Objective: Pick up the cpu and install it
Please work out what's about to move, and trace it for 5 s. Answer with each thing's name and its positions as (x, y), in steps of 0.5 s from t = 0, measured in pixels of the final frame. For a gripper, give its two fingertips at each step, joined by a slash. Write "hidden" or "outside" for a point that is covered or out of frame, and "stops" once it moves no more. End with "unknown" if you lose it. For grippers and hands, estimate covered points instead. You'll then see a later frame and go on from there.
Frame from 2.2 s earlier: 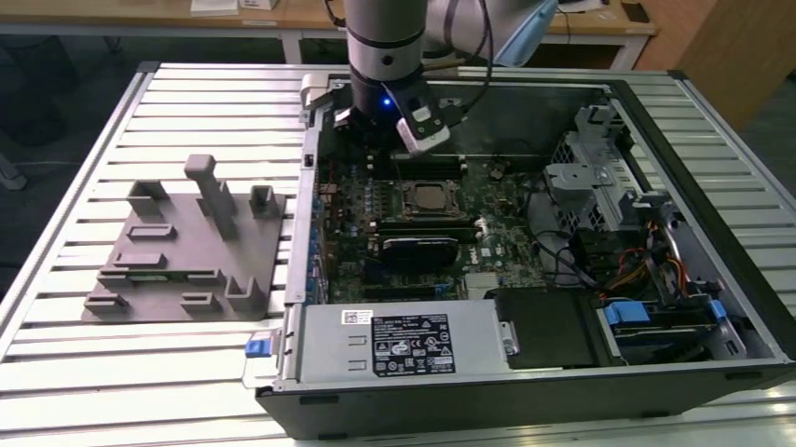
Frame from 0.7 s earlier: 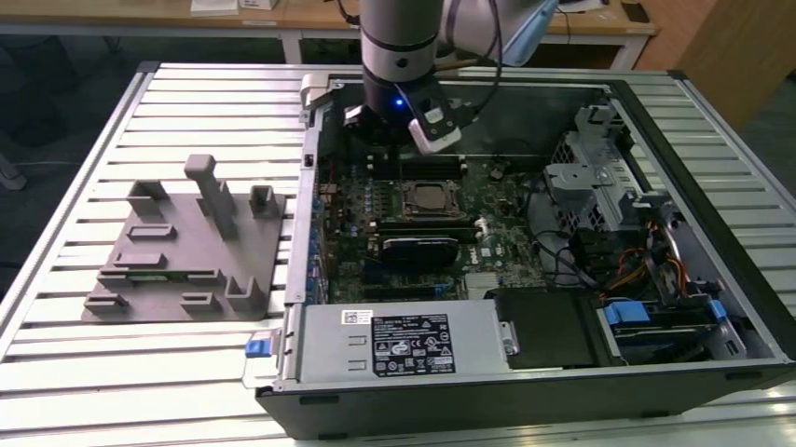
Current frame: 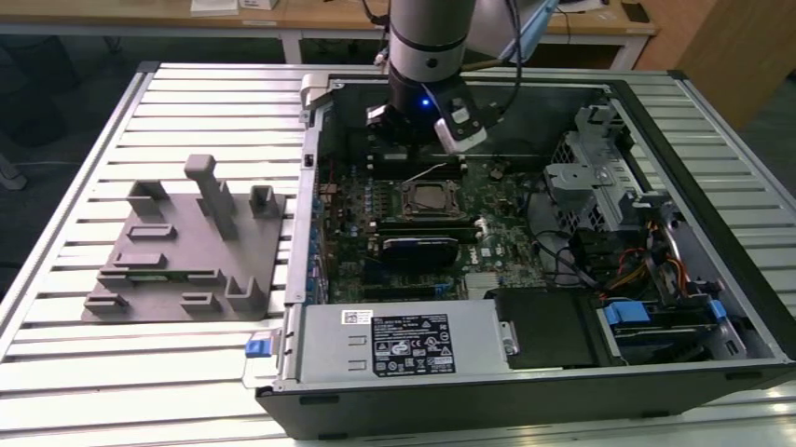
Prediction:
gripper: (410, 162)/(409, 162) (413, 165)/(412, 165) (418, 166)/(417, 166) (422, 166)/(422, 166) (424, 169)/(424, 169) (426, 173)/(425, 172) (428, 174)/(427, 174) stops

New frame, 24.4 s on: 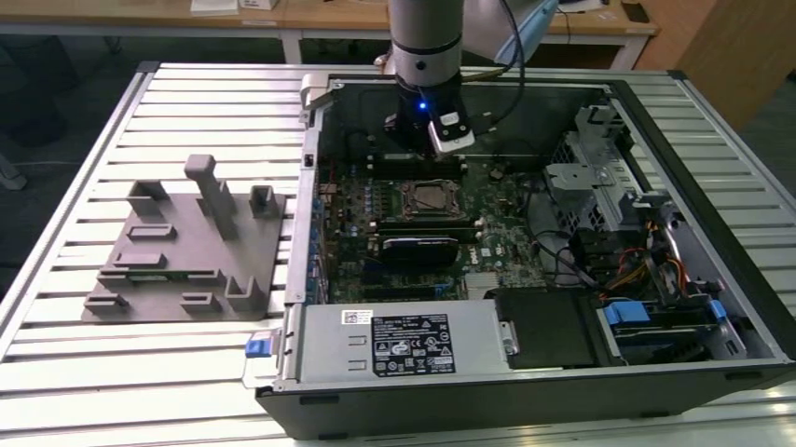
gripper: (431, 173)/(430, 173) (428, 174)/(428, 174) (430, 177)/(430, 177) (431, 183)/(431, 183) (432, 190)/(432, 190) (431, 196)/(431, 196) (430, 201)/(429, 201) (430, 201)/(429, 201) (430, 197)/(430, 197) stops

